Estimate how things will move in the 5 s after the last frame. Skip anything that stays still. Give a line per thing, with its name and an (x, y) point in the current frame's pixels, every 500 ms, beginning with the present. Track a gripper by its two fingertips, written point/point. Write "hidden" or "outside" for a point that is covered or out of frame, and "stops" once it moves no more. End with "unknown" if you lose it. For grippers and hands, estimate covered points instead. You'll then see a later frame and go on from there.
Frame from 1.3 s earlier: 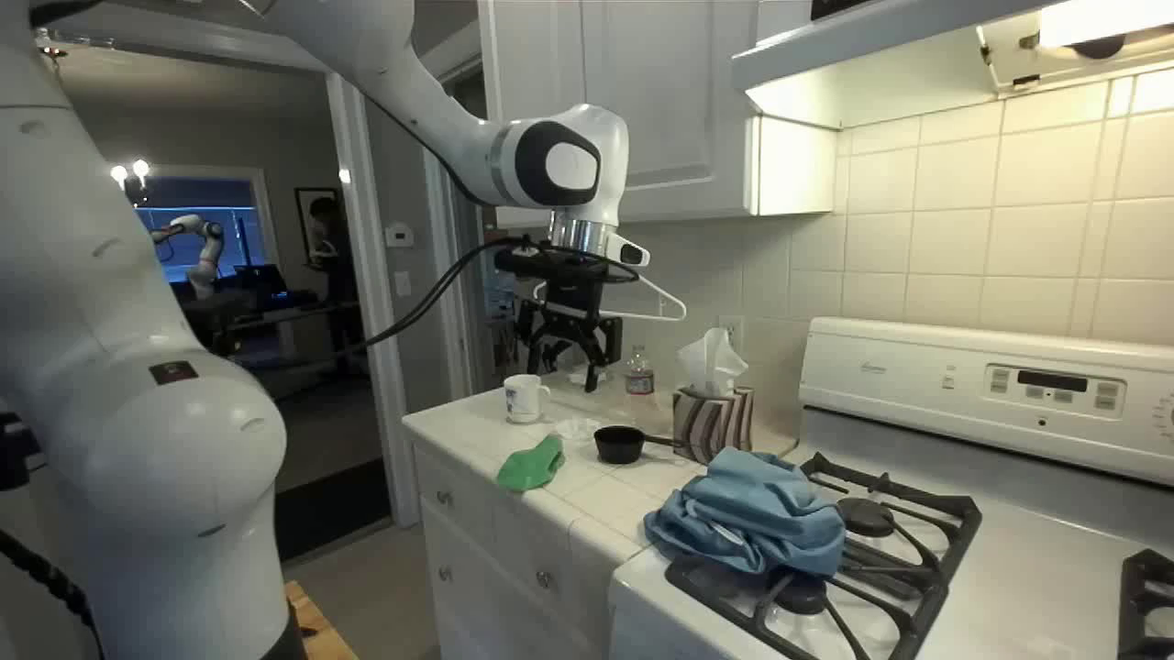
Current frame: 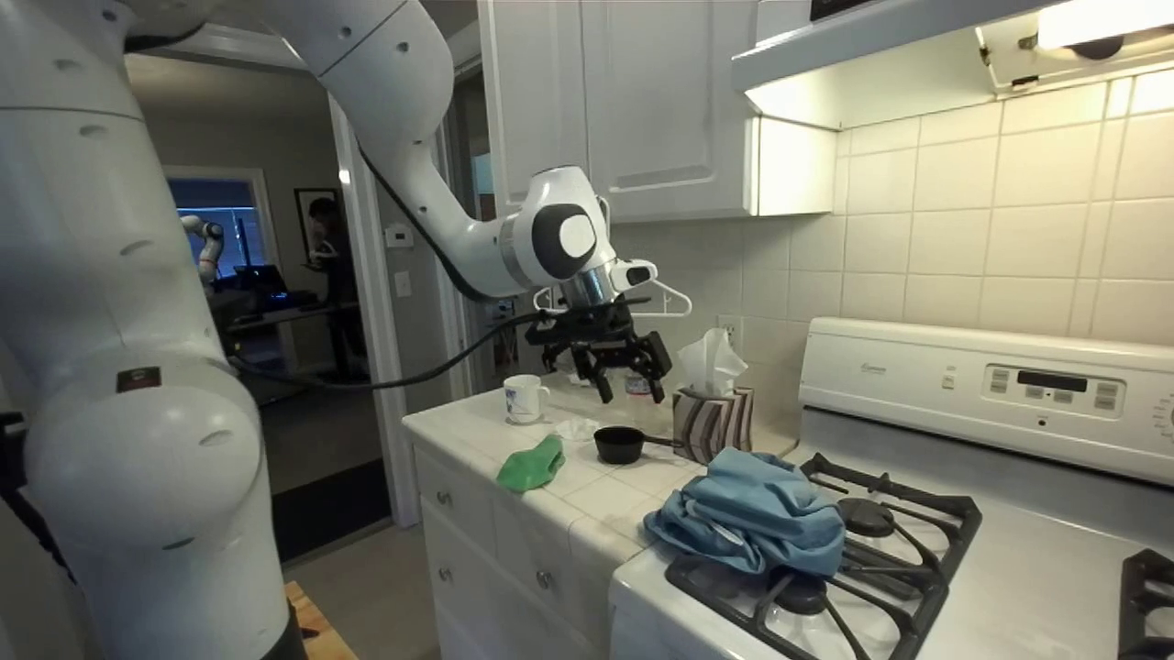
gripper: (659, 399)/(611, 399) (710, 405)/(665, 421) (702, 459)/(667, 483) (682, 486)/(649, 493) (686, 482)/(654, 485) (686, 482)/(663, 481) (702, 502)/(680, 499) (709, 506)/(687, 502) (716, 495)/(697, 498) (724, 480)/(707, 494) (708, 489)/(688, 503)

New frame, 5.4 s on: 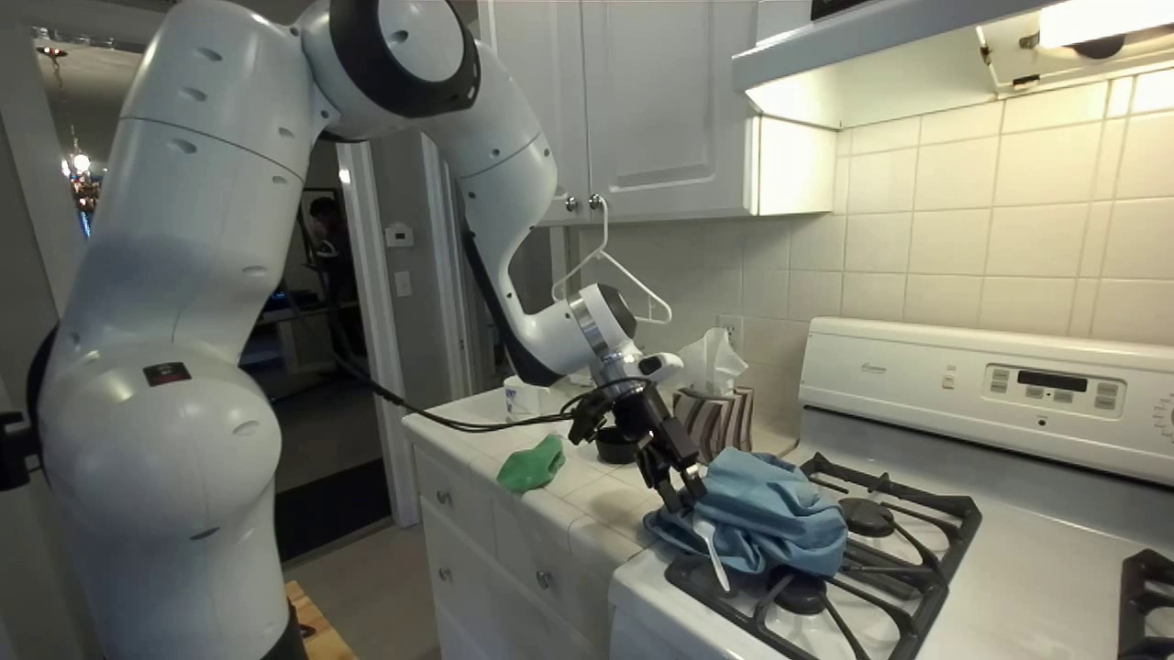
gripper: (701, 495)/(679, 508) (704, 502)/(681, 514) (715, 507)/(693, 519) (720, 507)/(699, 519) (716, 491)/(693, 504) (719, 481)/(695, 496) (707, 497)/(677, 514) (727, 494)/(695, 510) (737, 508)/(706, 520) (734, 512)/(705, 514) (735, 511)/(709, 508)

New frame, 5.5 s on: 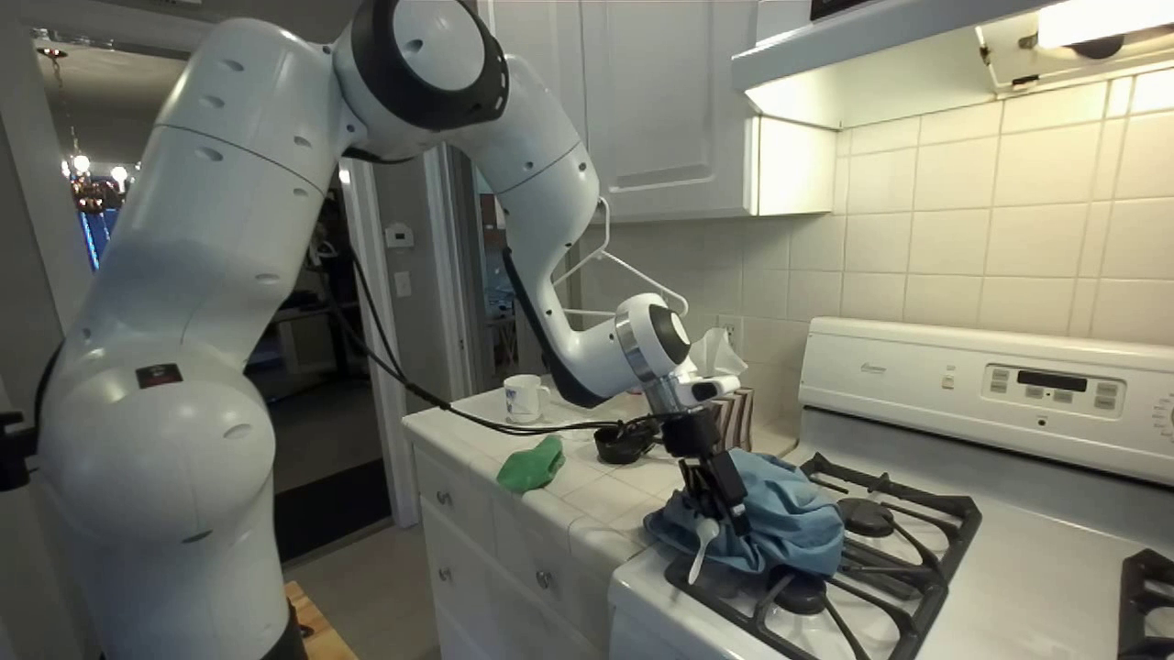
white plastic spoon: (703, 544) (703, 546) (703, 548) (701, 559) (700, 573) (699, 583) (699, 584) (699, 584) (700, 589) (703, 600) (704, 604)
gripper: (745, 530)/(720, 524) (746, 525)/(723, 521) (741, 513)/(721, 517) (730, 511)/(711, 519) (725, 523)/(714, 529) (720, 515)/(702, 525) (715, 524)/(697, 537) (719, 535)/(701, 548) (718, 543)/(700, 556) (722, 551)/(713, 557) (727, 563)/(719, 570)

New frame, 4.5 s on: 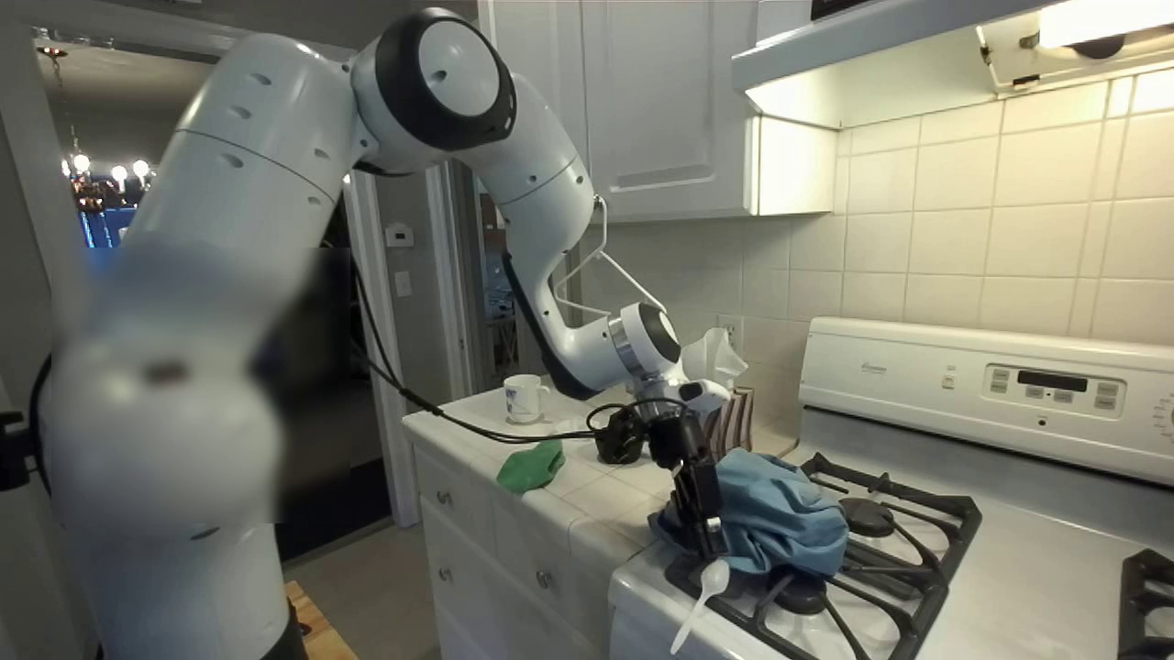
gripper: (722, 549)/(712, 556) (727, 563)/(720, 569) (731, 558)/(711, 568) (736, 563)/(710, 568) (739, 571)/(700, 563) (734, 547)/(685, 517) (721, 555)/(673, 522) (731, 581)/(682, 545) (738, 607)/(693, 571) (746, 603)/(695, 565) (749, 598)/(702, 566)

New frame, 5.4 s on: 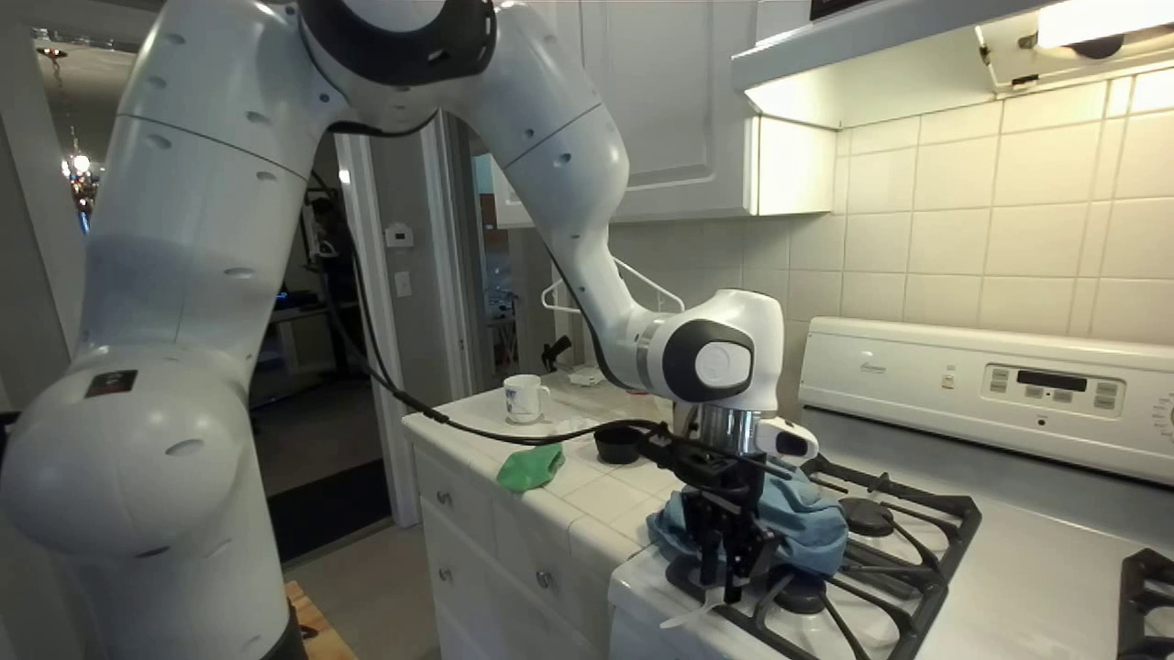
white plastic spoon: (704, 607) (696, 590) (712, 585) (708, 574) (705, 563) (699, 549) (683, 524) (667, 500) (646, 470) (624, 427) (620, 388)
gripper: (735, 601)/(710, 583) (734, 604)/(705, 584) (725, 597)/(704, 583) (716, 591)/(712, 588) (707, 582)/(703, 579) (707, 544)/(702, 541) (677, 498)/(674, 495) (657, 486)/(654, 482) (648, 470)/(645, 468) (615, 426)/(611, 425) (616, 397)/(612, 396)

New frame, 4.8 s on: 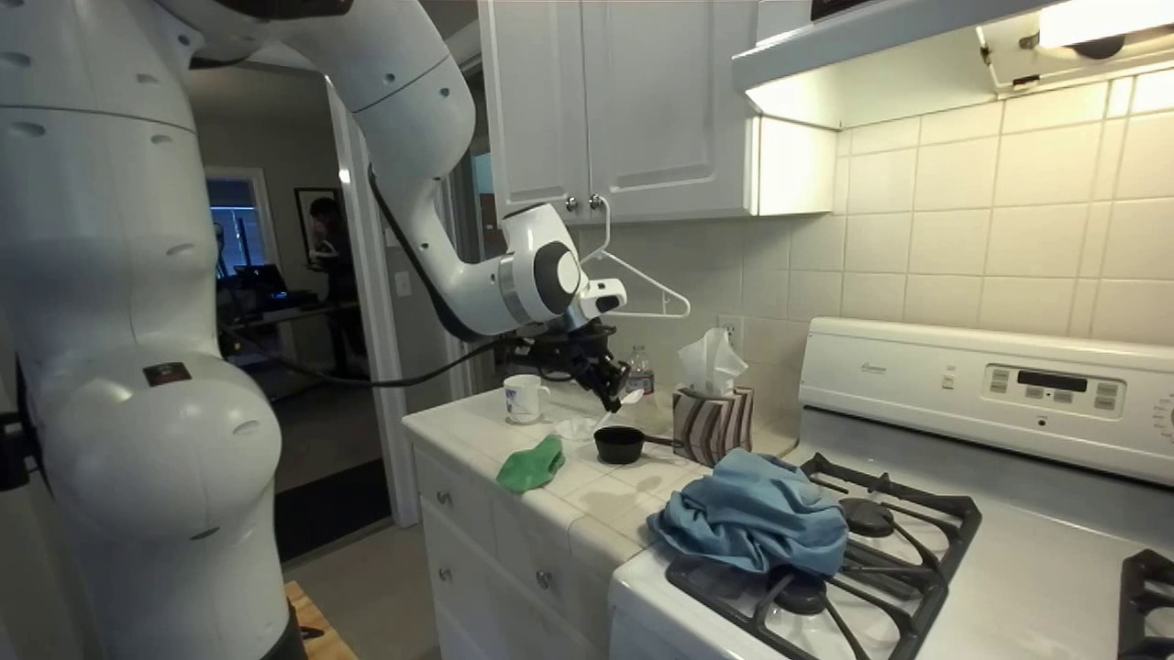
white plastic spoon: (620, 407) (620, 361) (613, 360) (605, 363) (600, 362) (602, 352) (605, 342) (609, 319) (617, 309) stops
gripper: (616, 408)/(612, 407) (616, 365)/(613, 365) (602, 350)/(599, 350) (599, 368)/(596, 369) (595, 365)/(592, 365) (598, 356)/(595, 357) (606, 342)/(603, 344) (605, 319)/(603, 321) (617, 311)/(615, 312) (623, 314)/(620, 315) (613, 330)/(611, 331)

